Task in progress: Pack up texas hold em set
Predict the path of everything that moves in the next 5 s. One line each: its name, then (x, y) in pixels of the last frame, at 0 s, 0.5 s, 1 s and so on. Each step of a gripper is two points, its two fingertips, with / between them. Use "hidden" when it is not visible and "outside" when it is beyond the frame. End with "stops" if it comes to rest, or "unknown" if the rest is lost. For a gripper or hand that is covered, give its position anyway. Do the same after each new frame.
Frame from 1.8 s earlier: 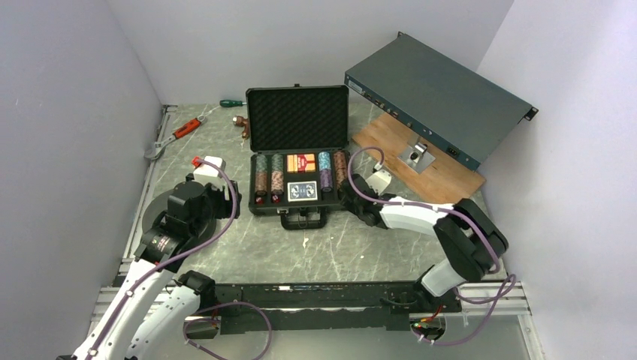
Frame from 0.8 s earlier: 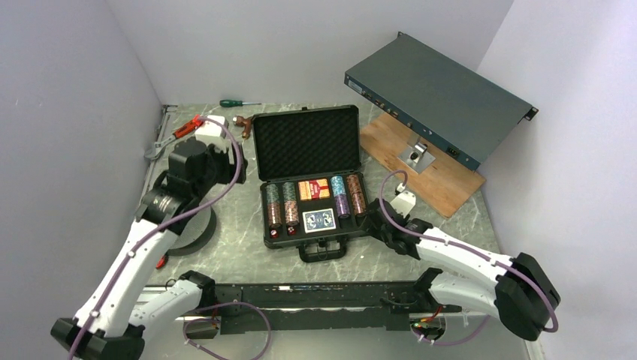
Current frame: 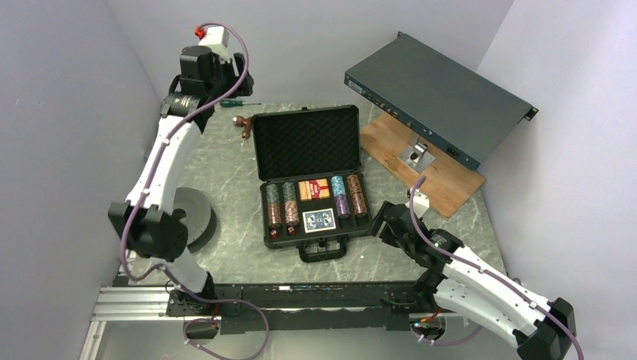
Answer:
black poker set case: (311, 179) (311, 179) (311, 179) (312, 177) (313, 176) (314, 177) (315, 181) (317, 187) (322, 200) stops
robot's left gripper: (230, 81)/(252, 81) (237, 99)/(253, 95) (246, 114)/(259, 109) (247, 128)/(259, 122) (255, 133)/(267, 128) (258, 134)/(270, 129) (259, 142)/(272, 138) (261, 148)/(273, 145) (254, 146)/(267, 144) (271, 153)/(282, 155) (297, 185)/(299, 186)
robot's right gripper: (370, 224)/(390, 232) (369, 248)/(375, 250) (359, 240)/(363, 242) (365, 233)/(369, 235) (371, 223)/(375, 225) (372, 221)/(376, 222) (373, 219)/(377, 220) (374, 211)/(378, 212) (376, 212)/(381, 213) (375, 219)/(380, 221) (361, 236)/(367, 238)

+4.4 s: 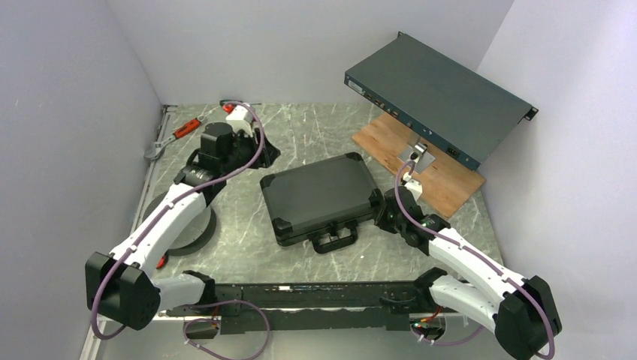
robot's left gripper: (267, 151)/(279, 152) (294, 181)/(296, 182) (307, 201)/(307, 201) (311, 211)/(311, 211) (310, 217)/(310, 217) (307, 218)/(307, 218) (305, 218)/(305, 218) stops
robot's right gripper: (376, 217)/(381, 219) (363, 234)/(369, 236) (353, 242)/(357, 244) (346, 249)/(348, 250) (342, 253)/(343, 253) (340, 250)/(342, 250) (338, 247)/(340, 248) (336, 240)/(337, 241) (335, 242)/(336, 243) (327, 225)/(328, 226) (329, 220)/(331, 220)

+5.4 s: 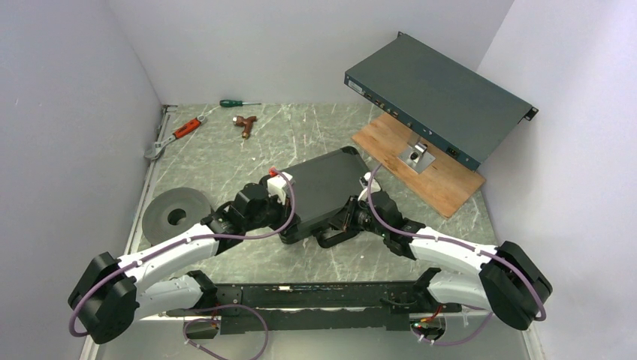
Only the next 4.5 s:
robot's left gripper: (299, 219)/(299, 219) (302, 216)/(303, 217) (304, 215)/(306, 216) (306, 215)/(306, 215) (307, 215)/(307, 215) (306, 216)/(306, 216) (304, 214)/(304, 214) (295, 203)/(297, 205) (252, 182)/(269, 192) (209, 186)/(241, 196)
robot's right gripper: (329, 219)/(330, 219) (333, 217)/(334, 218) (340, 230)/(342, 231) (338, 230)/(339, 230) (337, 227)/(338, 228) (337, 229)/(339, 229) (338, 228)/(339, 229) (342, 223)/(345, 224) (341, 215)/(352, 214) (339, 198)/(357, 191)

